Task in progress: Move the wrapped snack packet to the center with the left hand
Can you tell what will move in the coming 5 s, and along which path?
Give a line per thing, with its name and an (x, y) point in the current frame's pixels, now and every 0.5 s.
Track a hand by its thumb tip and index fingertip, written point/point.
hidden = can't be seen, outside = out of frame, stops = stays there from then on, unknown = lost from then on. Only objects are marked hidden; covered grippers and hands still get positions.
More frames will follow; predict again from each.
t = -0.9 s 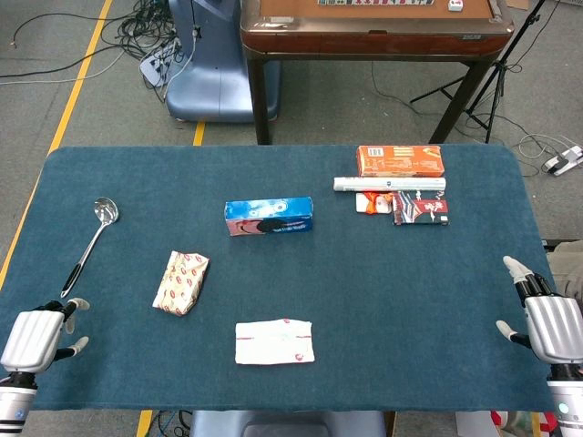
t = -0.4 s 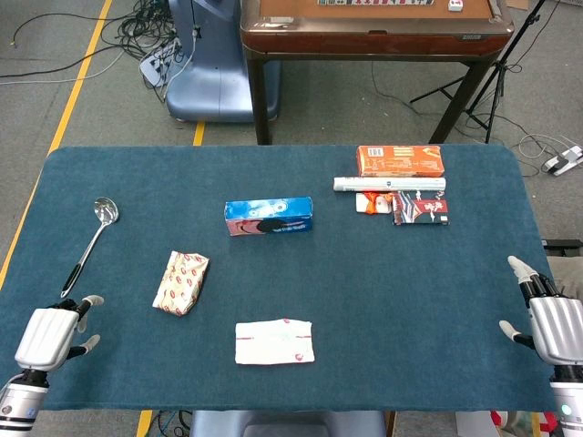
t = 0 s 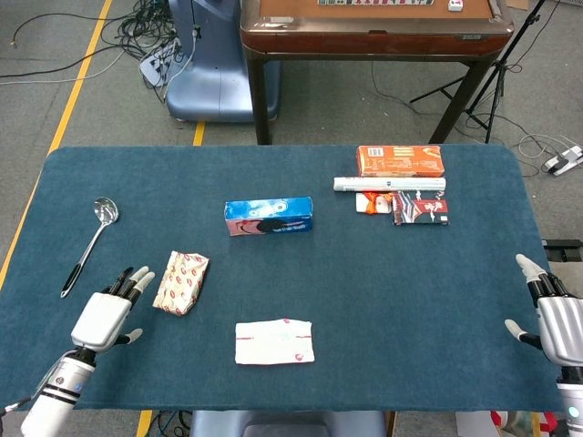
cream snack packet with red pattern: (180, 283) (180, 283) (180, 283) (191, 283) (209, 282) (222, 281) (234, 281) (246, 286) (257, 284) (261, 282) (261, 282)
left robot hand: (140, 331)/(153, 274) (163, 306)/(179, 251) (169, 291)/(183, 241) (184, 293)/(200, 243) (204, 293)/(222, 245) (219, 294)/(230, 262) (237, 296)/(245, 272) (255, 300)/(264, 277) (267, 296)/(276, 276) (272, 291)/(280, 269) (237, 294)/(247, 262)
right robot hand: (507, 321)/(518, 257) (508, 321)/(520, 256) (508, 321)/(520, 256) (510, 321)/(523, 256) (512, 321)/(526, 254) (513, 320)/(527, 254) (515, 320)/(530, 253) (517, 319)/(533, 252) (525, 317)/(547, 250) (532, 315)/(557, 248) (526, 318)/(539, 260)

